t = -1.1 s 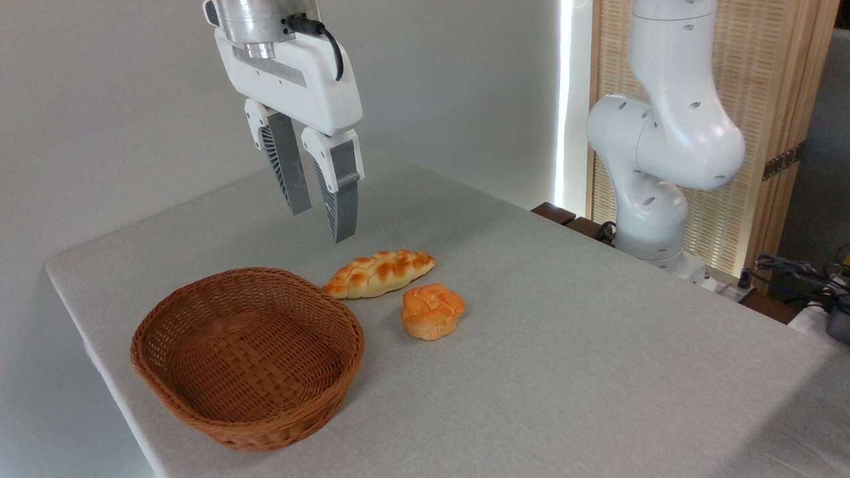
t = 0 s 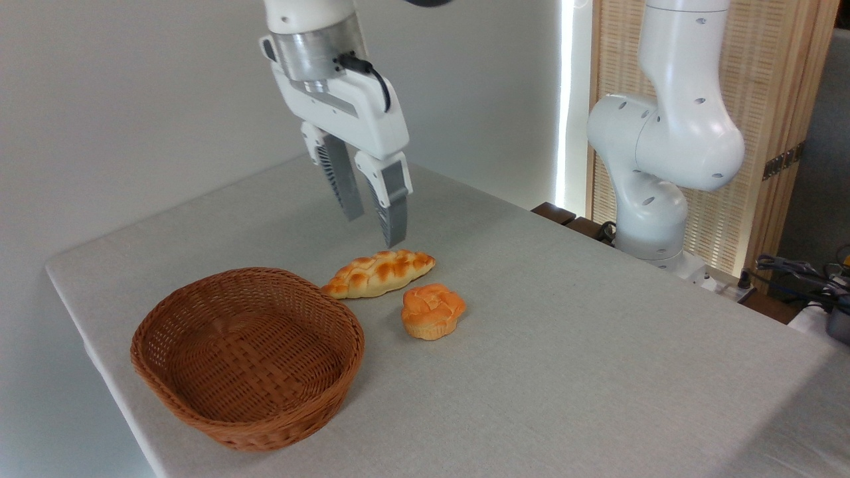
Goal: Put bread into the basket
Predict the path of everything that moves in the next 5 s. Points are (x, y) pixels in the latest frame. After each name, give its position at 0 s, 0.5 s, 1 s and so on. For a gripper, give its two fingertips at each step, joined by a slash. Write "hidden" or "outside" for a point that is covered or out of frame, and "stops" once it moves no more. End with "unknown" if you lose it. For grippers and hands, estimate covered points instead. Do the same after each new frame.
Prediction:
round orange bread roll: (433, 311) (433, 311) (432, 309) (432, 309) (433, 301) (346, 287) (298, 360) (299, 380) stops
robot gripper: (356, 218)/(396, 244) (405, 266)/(440, 297) (417, 291)/(449, 324) (416, 293)/(448, 327) (421, 283)/(441, 303) (337, 262)/(357, 288) (286, 330)/(309, 362) (286, 311)/(318, 350) (297, 220)/(336, 255) (303, 210)/(345, 243) (311, 214)/(354, 245)

